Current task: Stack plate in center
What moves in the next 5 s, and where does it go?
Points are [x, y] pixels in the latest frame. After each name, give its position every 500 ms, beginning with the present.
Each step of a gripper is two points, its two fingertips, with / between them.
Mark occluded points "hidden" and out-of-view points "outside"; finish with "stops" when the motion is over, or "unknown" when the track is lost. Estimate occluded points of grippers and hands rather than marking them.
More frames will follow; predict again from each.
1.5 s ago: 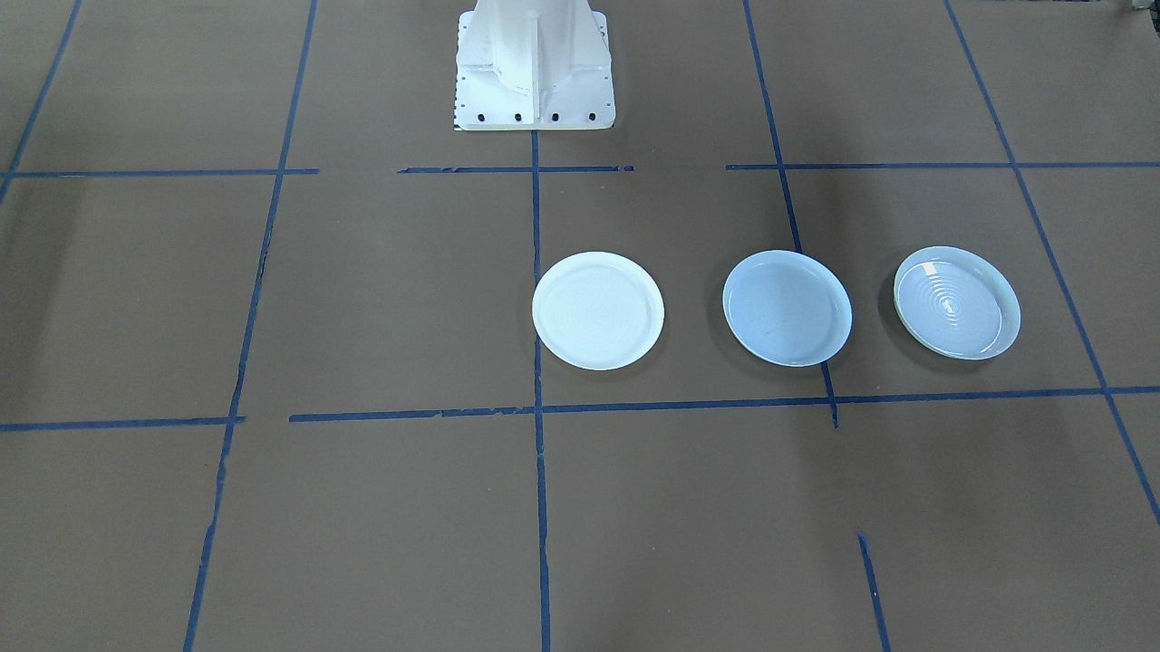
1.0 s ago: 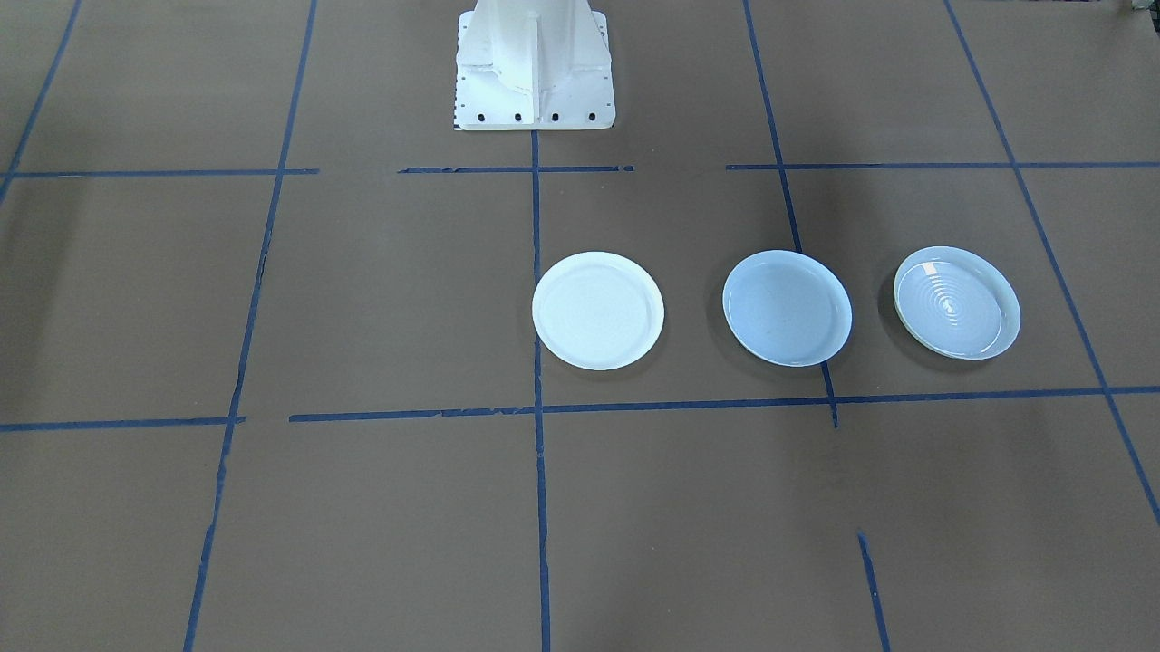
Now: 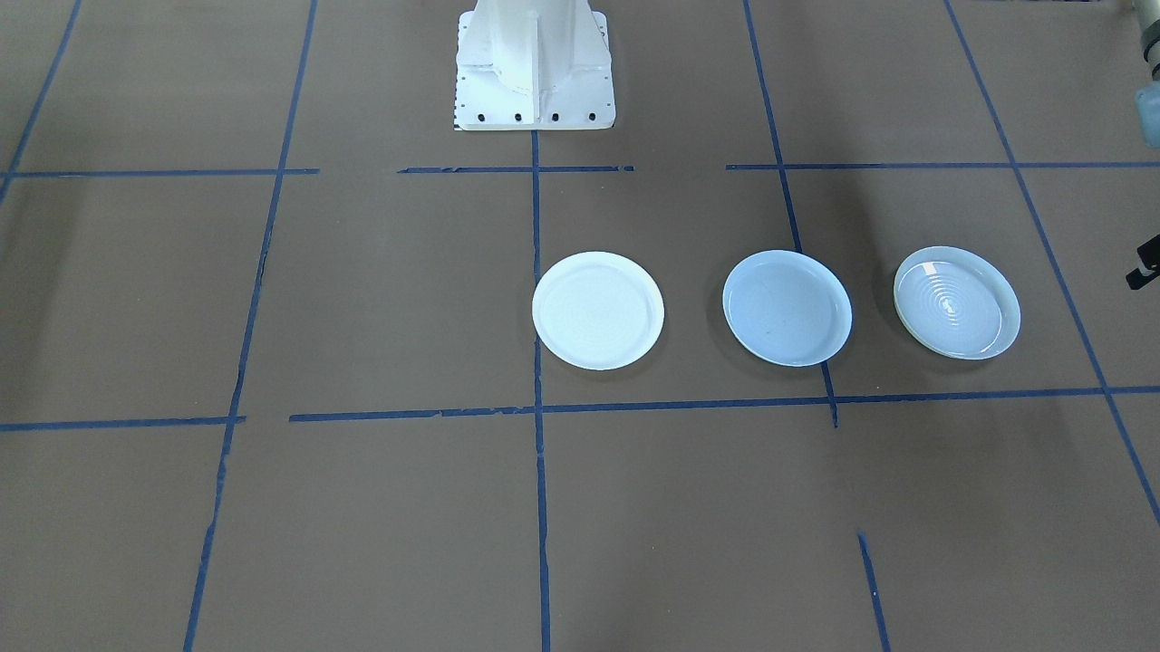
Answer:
light blue plate: [957, 302] [957, 302] [957, 302] [959, 299] [966, 286] [974, 273] [942, 278] [881, 294] [809, 302] [783, 301] [790, 295]
black gripper: [1131, 283]/[1158, 295] [1076, 289]/[1108, 299] [1020, 295]/[1056, 302] [986, 296]/[1020, 301] [1004, 285]/[1026, 290] [1022, 274]/[1032, 278] [995, 276]/[1001, 279] [935, 286]/[940, 289] [862, 290]/[868, 294] [836, 289]/[841, 293] [843, 285]/[848, 288]

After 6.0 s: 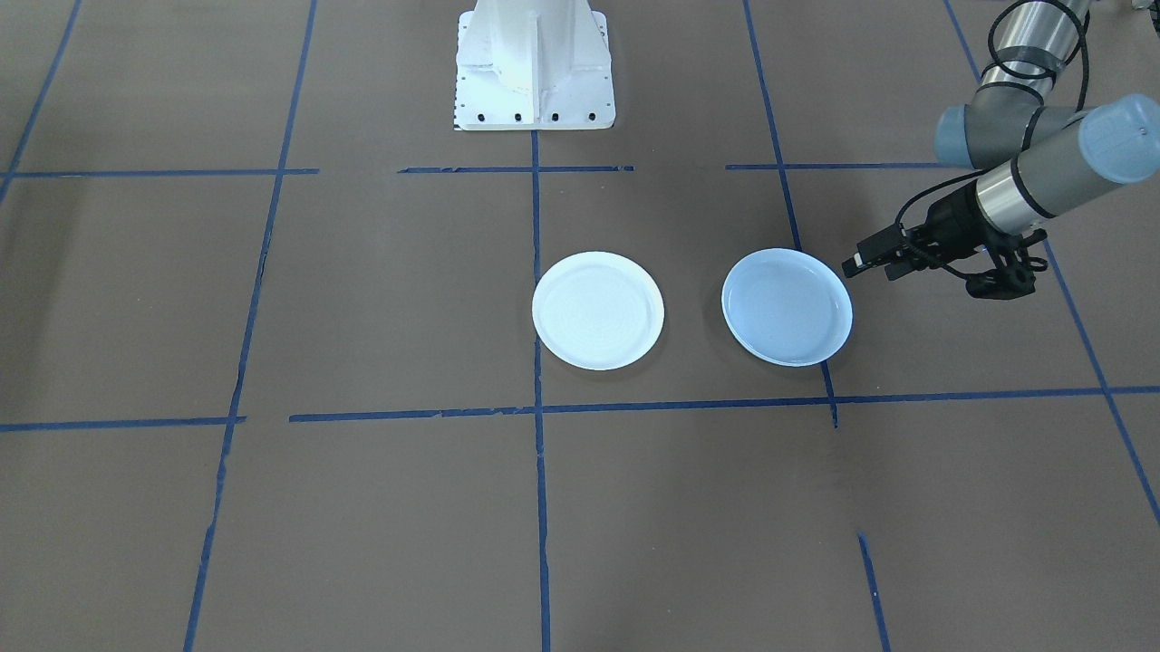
white plate: [598, 310] [598, 310] [598, 310] [598, 310] [598, 310] [598, 310] [602, 308] [615, 303] [629, 297] [670, 299] [731, 304]
black gripper: [846, 272]/[890, 275] [810, 238]/[860, 250] [723, 244]/[781, 249] [656, 255]/[715, 255] [651, 273]/[694, 274] [645, 292]/[673, 293] [648, 302]/[663, 304] [669, 296]/[680, 298] [689, 290]/[696, 292] [734, 293]/[739, 295] [794, 301]/[800, 303]

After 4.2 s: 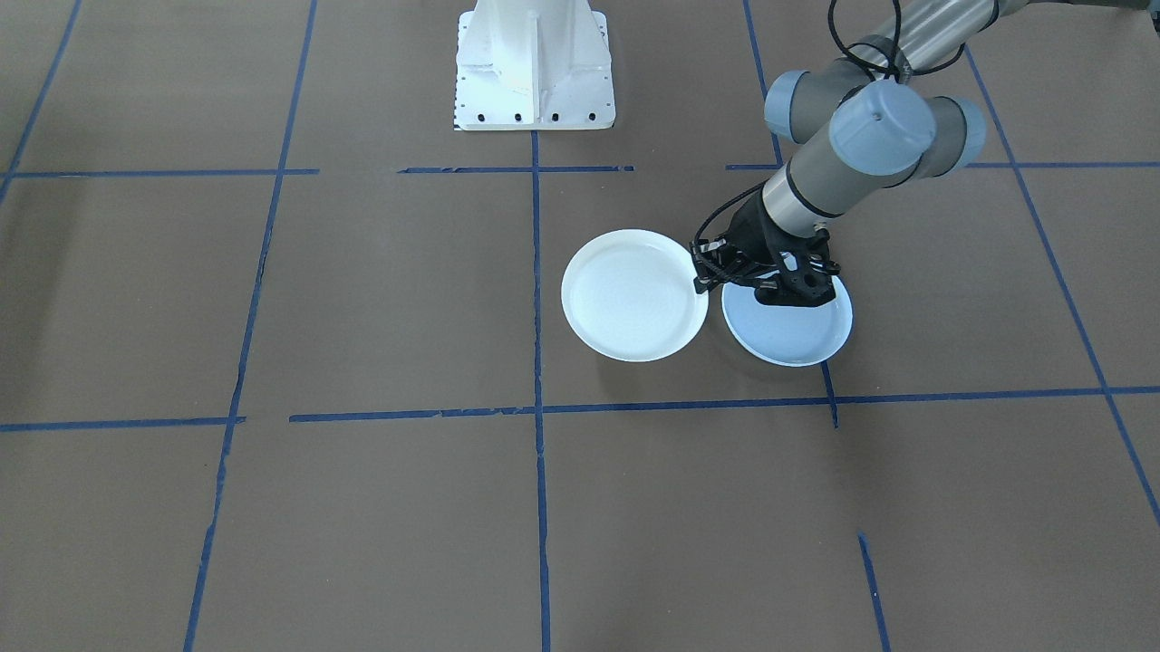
white plate: [634, 295] [695, 301] [756, 307] [773, 307] [780, 305] stops
black gripper: [698, 288]/[703, 290] [759, 296]/[764, 298] [820, 305]/[825, 306] [838, 307]/[852, 310] [848, 307]/[872, 312] [862, 308]/[897, 315] [907, 313]/[959, 327] [951, 317]/[1020, 338] outside outside outside

